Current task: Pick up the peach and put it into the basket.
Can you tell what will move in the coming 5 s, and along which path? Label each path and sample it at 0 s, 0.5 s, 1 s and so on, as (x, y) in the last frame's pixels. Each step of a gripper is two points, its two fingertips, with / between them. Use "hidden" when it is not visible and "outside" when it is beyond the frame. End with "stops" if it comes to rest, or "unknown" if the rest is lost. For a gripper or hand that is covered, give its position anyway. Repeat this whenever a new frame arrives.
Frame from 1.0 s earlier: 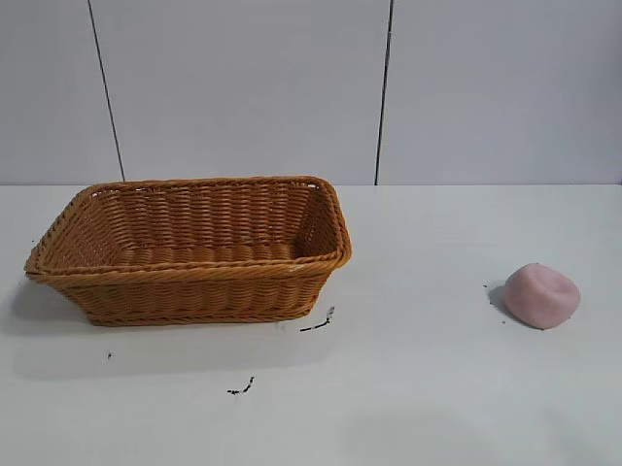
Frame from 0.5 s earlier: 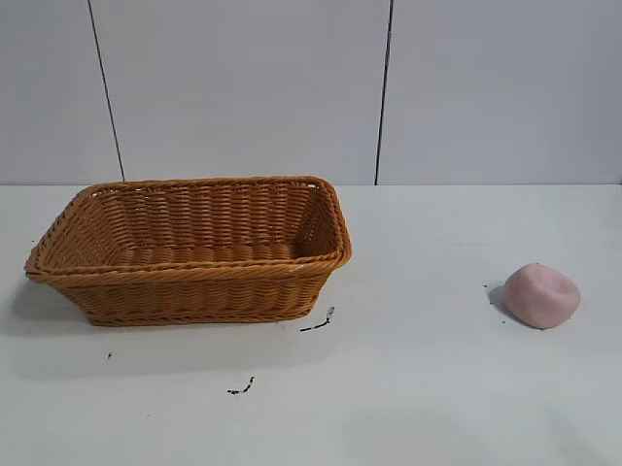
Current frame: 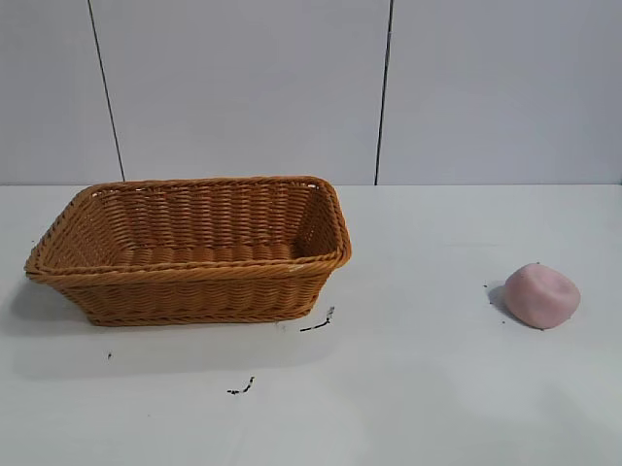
pink peach: (541, 295) (541, 295) (541, 295) (541, 295) (541, 295) (541, 295) (543, 285) (544, 216) (446, 102) (281, 116) (237, 204)
black gripper: outside outside (535, 225)/(620, 225) (511, 244)/(607, 244) (506, 253)/(602, 253) (503, 293)/(589, 294) (509, 296)/(577, 297) (532, 229)/(558, 216) (433, 115)/(459, 101) (269, 127)/(296, 112) (214, 199)/(272, 177)

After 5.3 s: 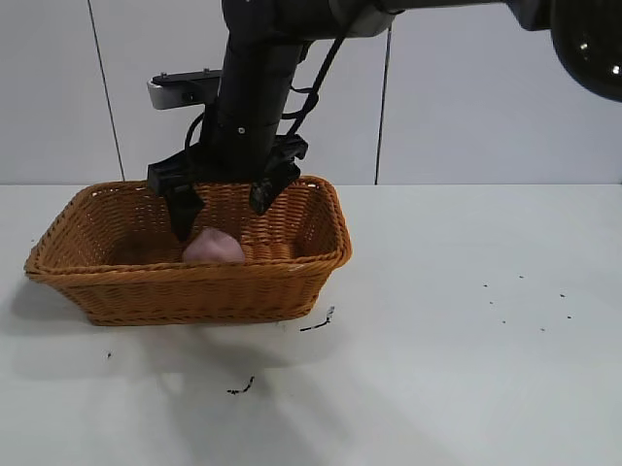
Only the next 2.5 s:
black gripper: (183, 240)/(259, 214) (284, 195)/(362, 179) (385, 150)/(465, 144) (486, 104)/(564, 105) (562, 64)/(620, 66) outside

